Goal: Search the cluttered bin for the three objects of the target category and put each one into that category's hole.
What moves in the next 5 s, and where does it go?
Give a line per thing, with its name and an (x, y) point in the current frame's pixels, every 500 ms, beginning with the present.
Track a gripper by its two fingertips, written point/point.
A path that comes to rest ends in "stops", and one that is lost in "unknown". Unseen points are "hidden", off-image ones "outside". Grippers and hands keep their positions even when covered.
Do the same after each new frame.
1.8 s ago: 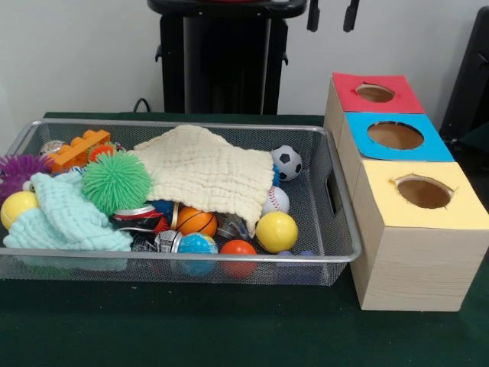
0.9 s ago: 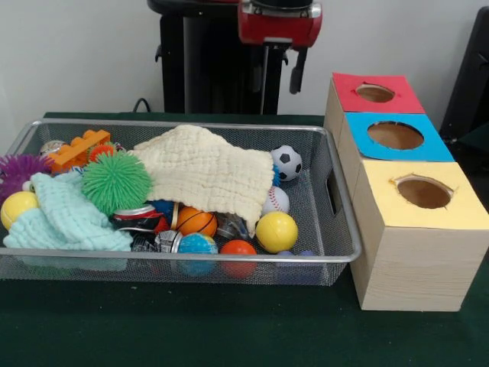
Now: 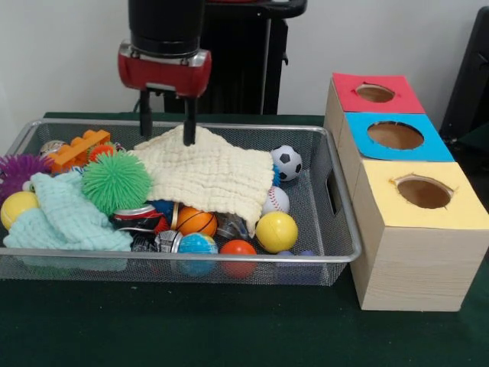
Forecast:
mint green cloth: (66, 218) (66, 218) (66, 218) (66, 222) (65, 226) (66, 229) (69, 226) (92, 208) (121, 185) (161, 159) (207, 136)
green spiky ball: (116, 182) (116, 182) (116, 182) (114, 184) (112, 187) (110, 190) (113, 186) (132, 165) (158, 152) (195, 132) (238, 110)
crushed black and red can: (138, 219) (138, 219) (138, 219) (137, 218) (136, 217) (135, 216) (137, 217) (146, 214) (154, 210) (157, 207) (157, 206)
yellow ball: (21, 211) (21, 211) (21, 211) (20, 212) (19, 214) (18, 219) (12, 234) (12, 239) stops
gripper: (179, 142)/(147, 137) (132, 167)/(101, 163) (99, 187)/(70, 182) (91, 204)/(63, 200) (91, 226)/(62, 222) (77, 231)/(70, 230) (76, 219)/(76, 219) (100, 177)/(100, 177) (131, 137)/(131, 137) (166, 115)/(166, 115) (208, 94)/(208, 94)

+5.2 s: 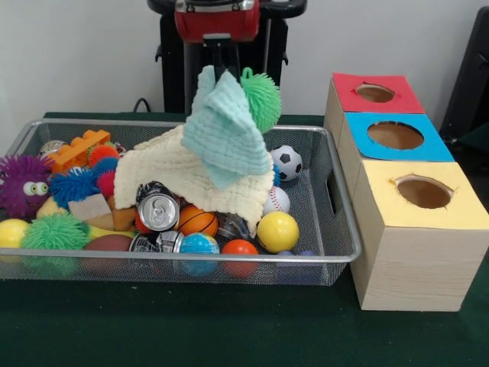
mint green cloth: (225, 128) (244, 132) (255, 153) (267, 170) (267, 170) (267, 170) (267, 170) (264, 168) (264, 166) (267, 166) (269, 166)
green spiky ball: (254, 102) (274, 106) (289, 147) (301, 184) stops
cream cloth: (196, 174) (196, 174) (196, 174) (196, 174) (196, 174) (196, 174) (196, 173) (196, 172) (197, 171) (200, 164) (202, 154)
gripper: (223, 90)/(223, 90) (246, 95)/(246, 95) (271, 109)/(244, 112) (261, 143)/(232, 145) (226, 176)/(196, 177) (186, 174)/(158, 173) (166, 175)/(140, 173) (152, 190)/(147, 190) (151, 185)/(151, 185) (157, 151)/(157, 151) (184, 116)/(184, 116)

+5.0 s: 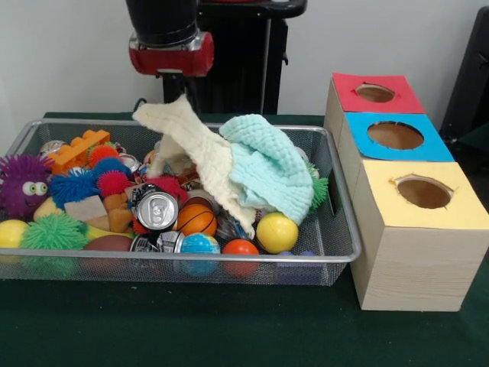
mint green cloth: (269, 166) (275, 167) (286, 170) (286, 172) stops
cream cloth: (202, 154) (229, 138) (268, 127) (276, 132) (280, 142) stops
gripper: (184, 116)/(184, 116) (241, 97)/(241, 97) (294, 86)/(294, 86) (305, 91)/(301, 92) (321, 92)/(297, 96) (304, 103)/(278, 107) (275, 117)/(247, 120) (248, 144)/(218, 146) (190, 167)/(158, 168) (138, 165)/(105, 163) (112, 171)/(80, 169)

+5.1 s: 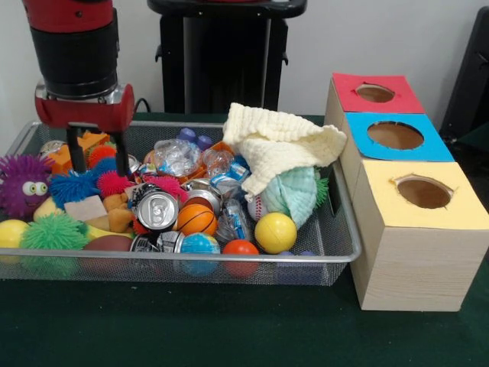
crushed black and red can: (155, 208) (155, 208) (158, 210) (149, 208) (148, 206) (157, 209) (158, 209) (159, 210) (159, 210) (141, 204) (136, 217)
gripper: (112, 174)/(81, 172) (127, 189)/(98, 188) (134, 197)/(106, 197) (117, 206)/(89, 204) (114, 213)/(86, 210) (115, 210)/(88, 207) (113, 201)/(85, 198) (123, 185)/(95, 181) (136, 185)/(109, 182) (143, 197)/(118, 193) (145, 202)/(118, 198)

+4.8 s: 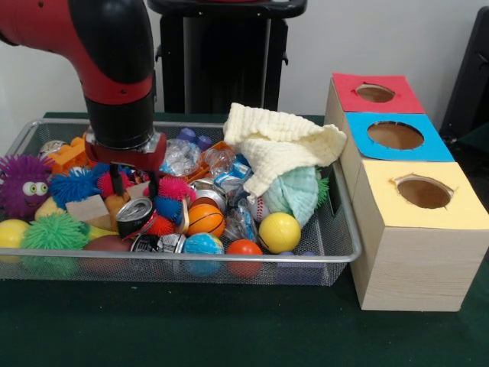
crushed black and red can: (136, 217) (135, 218) (128, 223) (109, 226) (106, 226) (107, 224) (115, 223) stops
gripper: (146, 200)/(120, 196) (144, 204)/(117, 200) (137, 216)/(110, 211) (131, 225)/(103, 219) (128, 225)/(100, 219) (126, 218)/(98, 212) (125, 214)/(98, 207) (125, 209)/(98, 202) (122, 206)/(96, 199) stops

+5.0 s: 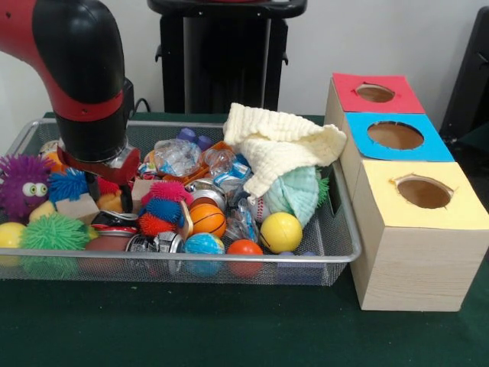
small brown plush toy: (112, 207) (112, 207) (113, 208) (115, 211) (115, 214) (112, 216) (113, 213) (124, 203) (144, 183) (172, 151) (206, 121)
gripper: (118, 207)/(94, 199) (118, 207)/(94, 199) (118, 208)/(94, 199) (117, 208)/(94, 199) (124, 227)/(103, 218) (116, 228)/(102, 221) (108, 225)/(106, 224) (115, 216)/(113, 215) (142, 195)/(140, 195) (168, 163)/(167, 163) (214, 124)/(213, 123)

